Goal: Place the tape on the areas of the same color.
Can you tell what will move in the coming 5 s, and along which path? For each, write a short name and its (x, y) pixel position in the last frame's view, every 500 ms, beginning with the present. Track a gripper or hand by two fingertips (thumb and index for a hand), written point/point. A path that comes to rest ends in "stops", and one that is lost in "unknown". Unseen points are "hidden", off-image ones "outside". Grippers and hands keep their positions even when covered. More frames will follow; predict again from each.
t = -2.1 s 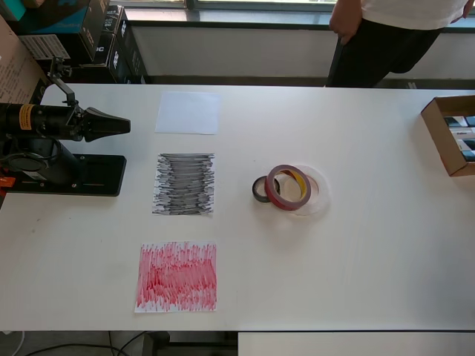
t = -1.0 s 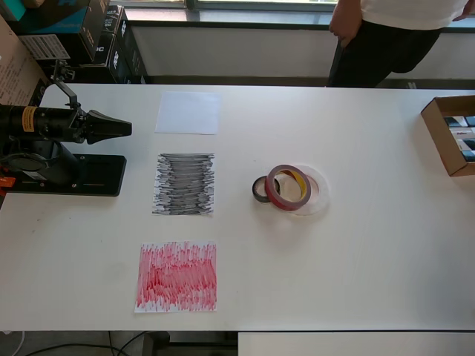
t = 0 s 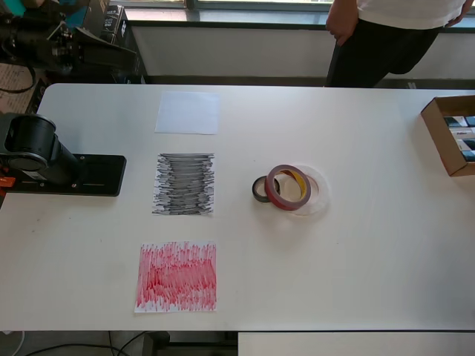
hand on the left: (340, 45)/(334, 39) (342, 46)/(336, 41) (342, 46)/(336, 40) (345, 45)/(335, 42) (348, 46)/(338, 42) (346, 48)/(341, 40) (345, 48)/(340, 40) (348, 49)/(343, 41) (348, 49)/(342, 40) (337, 40)/(332, 32) (304, 24)/(300, 20)
hand on the right: (453, 20)/(445, 27) (453, 19)/(447, 25) (452, 22)/(444, 29) (452, 25)/(450, 31) outside outside (451, 30)/(450, 39) (451, 30)/(445, 36) (451, 27)/(445, 33) (446, 21)/(442, 32) (436, 23)/(437, 39)
robot's right gripper: (133, 60)/(133, 60) (188, 70)/(188, 70) (242, 100)/(242, 100) (250, 134)/(250, 134) (270, 166)/(270, 166) (297, 190)/(297, 190) (291, 198)/(291, 203) (291, 196)/(290, 206) (290, 190)/(291, 204) (284, 203)/(284, 218) (284, 208)/(284, 213)

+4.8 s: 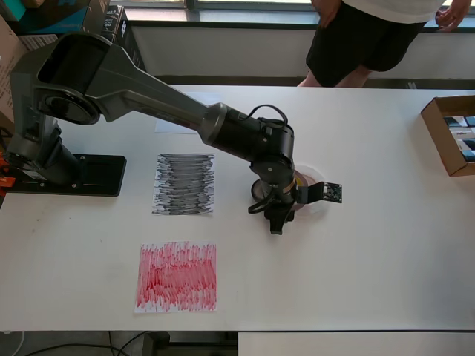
red tape roll: (286, 190) (290, 190) (271, 172) (233, 185) (187, 234) (176, 257) (177, 265) (179, 273) stops
hand on the left: (323, 27)/(320, 22) (277, 18)/(271, 18) (230, 14)/(225, 15) (202, 19)/(196, 21) (200, 26)/(193, 28) (199, 20)/(192, 21) (200, 22)/(193, 23) (201, 24)/(195, 25) stops
hand on the right: (438, 16)/(436, 31) (434, 34)/(439, 52) (358, 23)/(369, 33) (309, 12)/(321, 17) (302, 12)/(309, 15) (298, 20)/(305, 24) stops
robot's right gripper: (284, 205)/(284, 216) (290, 203)/(290, 207) (289, 161)/(290, 165) (227, 204)/(227, 209) (180, 251)/(180, 255) (182, 280)/(182, 285) (174, 293)/(173, 299) (178, 296)/(177, 302) (178, 296)/(177, 301) (180, 292)/(176, 308) (230, 265)/(226, 283)

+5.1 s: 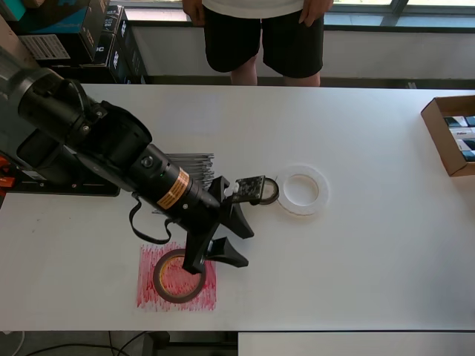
small black tape roll: (265, 191) (265, 191) (265, 191) (265, 191) (265, 191) (265, 195) (264, 199) (258, 188) (226, 175) (193, 177) (182, 181)
hand on the left: (203, 24)/(196, 26) (223, 42)/(215, 44) (269, 121)/(271, 128) (280, 72)/(275, 77) (267, 83)/(264, 88) stops
hand on the right: (300, 22)/(307, 26) (327, 19)/(335, 19) (364, 33)/(364, 38) (372, 40)/(371, 47) (372, 67)/(374, 72) (373, 73)/(373, 78) (373, 74)/(372, 80) stops
robot's right gripper: (245, 244)/(242, 261) (269, 163)/(269, 176) (249, 173)/(246, 186) (253, 180)/(250, 193) (262, 191)/(258, 203) (265, 194)/(261, 206) (263, 199)/(261, 204) (261, 202)/(260, 205) (222, 175)/(221, 177) (186, 184)/(186, 186) (184, 184)/(184, 186)

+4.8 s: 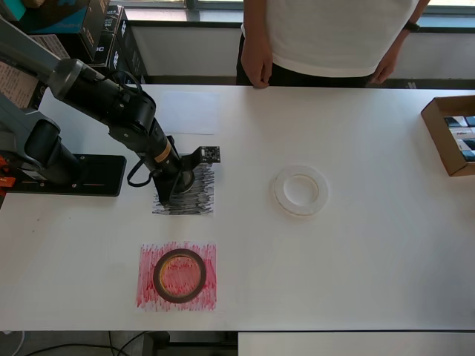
white tape roll: (302, 190) (302, 190) (302, 190) (302, 190) (303, 189) (304, 156) (301, 147) (298, 141) (299, 170) (305, 219) (308, 227)
hand on the left: (265, 82)/(264, 87) (267, 83)/(266, 88) (269, 84)/(267, 89) (288, 106)/(283, 114) (315, 140)/(308, 154) (309, 126)/(304, 139) (283, 102)/(278, 111) (255, 72)/(249, 78) (233, 40)/(227, 44) stops
hand on the right: (373, 77)/(371, 82) (374, 78)/(372, 83) (375, 79)/(374, 84) (382, 70)/(380, 75) (391, 56)/(390, 61) (388, 59)/(387, 65) (384, 67)/(387, 71) (368, 83)/(367, 89) (325, 130)/(310, 149) (320, 165)/(313, 191) (323, 162)/(319, 191)
robot's right gripper: (181, 184)/(181, 186) (186, 182)/(186, 188) (203, 176)/(204, 187) (256, 173)/(255, 185) (283, 180)/(280, 192) (296, 171)/(293, 182) (293, 150)/(292, 160) (289, 136)/(288, 145) (291, 141)/(289, 151) (298, 180)/(294, 191) (296, 191)/(292, 202)

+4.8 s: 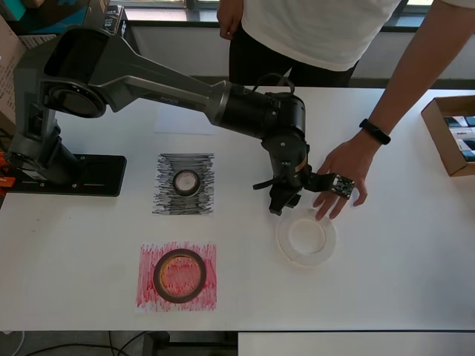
white tape roll: (307, 237) (311, 211) (315, 185) (318, 170) stops
hand on the left: (232, 34)/(227, 39) (234, 46)/(228, 51) (235, 59)/(229, 63) (236, 65)/(230, 68) (237, 61)/(231, 65) (238, 58)/(231, 61) (238, 62)/(230, 65) (236, 71)/(227, 73) (227, 102)/(217, 104) (247, 161)/(241, 167) (286, 118)/(282, 124)
hand on the right: (318, 177)/(313, 206) (329, 141)/(328, 168) (340, 105)/(343, 129) (346, 83)/(352, 106) (345, 83)/(352, 105) (345, 82)/(352, 104) (345, 82)/(353, 104) (345, 82)/(353, 105) (348, 77)/(356, 102) (355, 66)/(367, 90) (359, 67)/(371, 86)
robot's right gripper: (296, 189)/(292, 200) (298, 201)/(293, 212) (299, 199)/(294, 212) (316, 169)/(314, 182) (324, 125)/(324, 137) (326, 129)/(326, 139) (319, 141)/(319, 151) (314, 152)/(313, 162) (307, 175)/(305, 185) (312, 183)/(307, 192) (314, 181)/(308, 190)

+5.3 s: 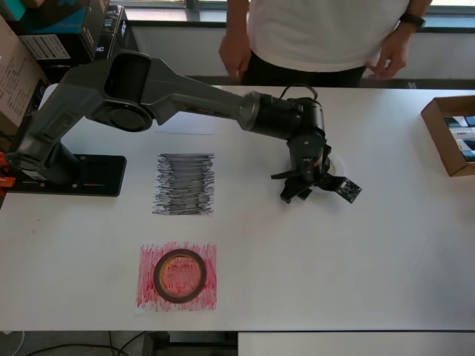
white tape roll: (318, 170) (318, 167) (318, 165) (321, 160) (331, 146) (331, 130) (290, 103) (236, 86) (198, 99) (188, 107) (187, 110)
hand on the left: (242, 76)/(237, 82) (241, 69)/(237, 73) (242, 63)/(237, 67) (243, 60)/(238, 64) (243, 55)/(238, 59) (243, 51)/(238, 56) outside (235, 27)/(230, 29) (233, 8)/(228, 10) (240, 6)/(234, 8) (256, 18)/(251, 20)
hand on the right: (367, 66)/(374, 77) (367, 73)/(375, 85) (368, 77)/(375, 89) (369, 77)/(375, 89) (370, 78)/(375, 89) (370, 79)/(375, 89) (370, 80)/(375, 89) (365, 78)/(371, 86) (349, 57)/(360, 63) (351, 28)/(359, 32) (380, 28)/(381, 38)
robot's right gripper: (310, 182)/(305, 191) (307, 175)/(302, 183) (307, 176)/(304, 181) (307, 175)/(304, 180) (320, 170)/(317, 176) (323, 145)/(321, 152) (283, 113)/(283, 119) (242, 93)/(245, 98) (205, 104)/(208, 107) (196, 113)/(199, 117) (203, 116)/(206, 119)

